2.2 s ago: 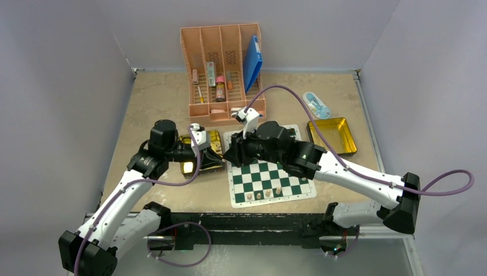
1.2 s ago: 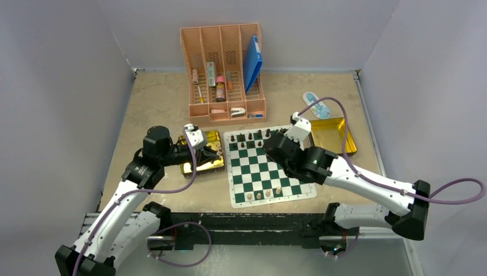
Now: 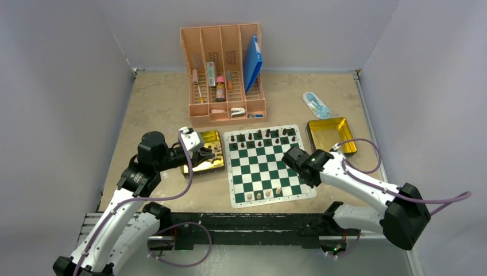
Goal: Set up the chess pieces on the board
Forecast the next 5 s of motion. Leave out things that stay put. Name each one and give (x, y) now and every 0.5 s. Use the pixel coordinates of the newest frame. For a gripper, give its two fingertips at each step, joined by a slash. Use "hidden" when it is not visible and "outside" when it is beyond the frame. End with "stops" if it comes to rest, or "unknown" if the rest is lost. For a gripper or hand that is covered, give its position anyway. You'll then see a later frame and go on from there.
light wooden pawn: (215, 155) (215, 156) (217, 157) (217, 158) (218, 158) (218, 158) (218, 160) (219, 164) (224, 169) (228, 173) (229, 173)
robot's left gripper: (214, 152)/(214, 154) (214, 153)/(215, 154) (216, 156)/(216, 157) (216, 156)/(216, 157) (216, 156)/(217, 158) (216, 157)/(217, 158) (217, 158)/(218, 159) (219, 163)/(220, 164) (224, 172)/(224, 173) (227, 177)/(227, 178) (228, 177)/(228, 178)
robot's right gripper: (309, 174)/(310, 176) (309, 175)/(310, 177) (299, 165)/(301, 167) (290, 158)/(292, 160) (289, 167)/(291, 168) (289, 168)/(291, 170) (285, 166)/(290, 169) (280, 148)/(289, 152) (248, 143)/(255, 133) (237, 178)/(233, 163) (235, 182)/(229, 169)

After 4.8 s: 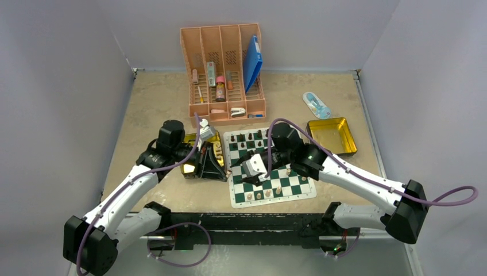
light wooden pawn: (229, 173) (230, 173) (231, 173) (231, 172) (230, 164) (231, 156) (232, 154) (229, 157) (227, 160) stops
robot's left gripper: (227, 177)/(227, 178) (229, 177)/(228, 178) (229, 177)/(229, 178) (229, 176)/(229, 176) (228, 156)/(230, 160) (223, 149)/(226, 154) (227, 153)/(228, 160) (226, 151)/(226, 161) (226, 153)/(226, 163) (226, 155)/(226, 163) (226, 157)/(226, 164)
robot's right gripper: (236, 181)/(230, 168) (233, 181)/(228, 169) (230, 177)/(229, 173) (230, 175)/(229, 172) (230, 170)/(230, 167) (237, 152)/(238, 150) (236, 152)/(236, 150) (233, 156)/(233, 155) (231, 159)/(231, 157) stops

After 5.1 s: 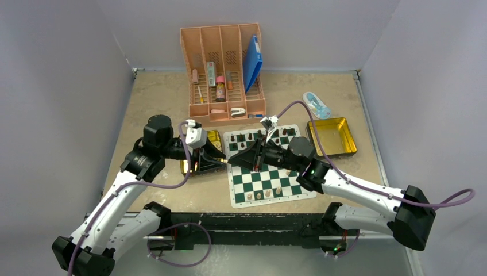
robot's left gripper: (226, 157)/(226, 164) (226, 157)/(226, 163) (225, 156)/(225, 160) (224, 156)/(224, 162) (224, 157)/(224, 163) (224, 157)/(224, 163) (224, 159)/(224, 164) (226, 160)/(226, 162) (225, 154)/(225, 156) (233, 154)/(234, 155) (241, 180)/(241, 181)
robot's right gripper: (229, 160)/(229, 159) (227, 160)/(228, 159) (227, 158)/(228, 158) (227, 157)/(228, 157) (227, 157)/(228, 156) (226, 157)/(226, 156) (227, 161)/(227, 161) (227, 161)/(228, 160) (236, 159)/(240, 157) (263, 157)/(272, 150) (280, 159)/(290, 154)

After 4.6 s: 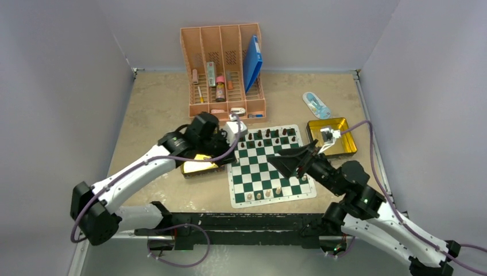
robot's left gripper: (236, 159)/(236, 160) (240, 182)/(241, 183) (241, 187)/(242, 188) (241, 187)/(241, 188) (239, 187)/(242, 191) (250, 172)/(253, 176) (279, 158)/(283, 161) (290, 164)/(293, 168) (289, 167)/(293, 172) stops
robot's right gripper: (268, 157)/(277, 150) (282, 159)/(292, 154) (288, 154)/(299, 149) (289, 154)/(300, 148) (288, 154)/(299, 148) (292, 153)/(304, 147) (319, 145)/(330, 138) (321, 146)/(333, 139) (324, 146)/(336, 138) stops

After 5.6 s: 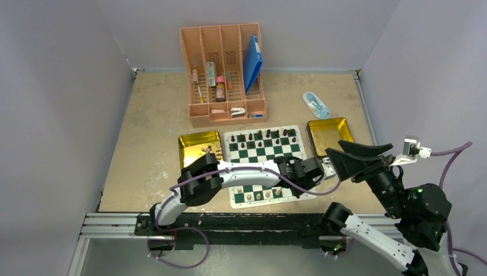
robot's left gripper: (300, 189)/(302, 192) (309, 187)/(310, 190) (308, 187)/(309, 190) (308, 187)/(309, 189) (306, 186)/(309, 192) (304, 179)/(310, 191) (271, 140)/(283, 151) (208, 133)/(222, 134) (208, 139)/(214, 140) (208, 142)/(213, 142) (208, 144)/(214, 145)
robot's right gripper: (328, 146)/(339, 139) (330, 146)/(341, 138) (332, 146)/(343, 138) (333, 146)/(344, 138) (333, 145)/(344, 138) (327, 147)/(338, 140) (310, 144)/(324, 139) (270, 147)/(289, 143) (264, 149)/(279, 144) (269, 150)/(283, 143) (270, 151)/(284, 144)

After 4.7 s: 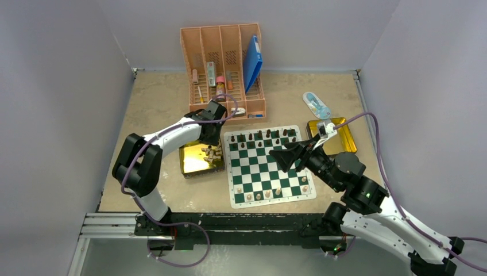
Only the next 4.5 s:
light wooden pawn: (210, 148) (210, 148) (210, 148) hidden hidden (228, 137) (227, 135) (228, 140) (230, 152) (233, 159)
robot's left gripper: (208, 143)/(213, 144) (209, 145)/(213, 146) (208, 145)/(212, 146) (209, 143)/(212, 144) (216, 137)/(218, 137) (223, 135)/(225, 135) (224, 133)/(226, 133) (221, 142)/(223, 142) (227, 153)/(229, 153) (230, 158)/(232, 159)
robot's right gripper: (270, 150)/(283, 144) (270, 151)/(284, 144) (270, 151)/(284, 144) (267, 152)/(281, 145) (255, 156)/(267, 149) (245, 152)/(251, 148) (241, 149)/(243, 145) (250, 156)/(255, 152) (250, 159)/(254, 155) (247, 157)/(250, 153)

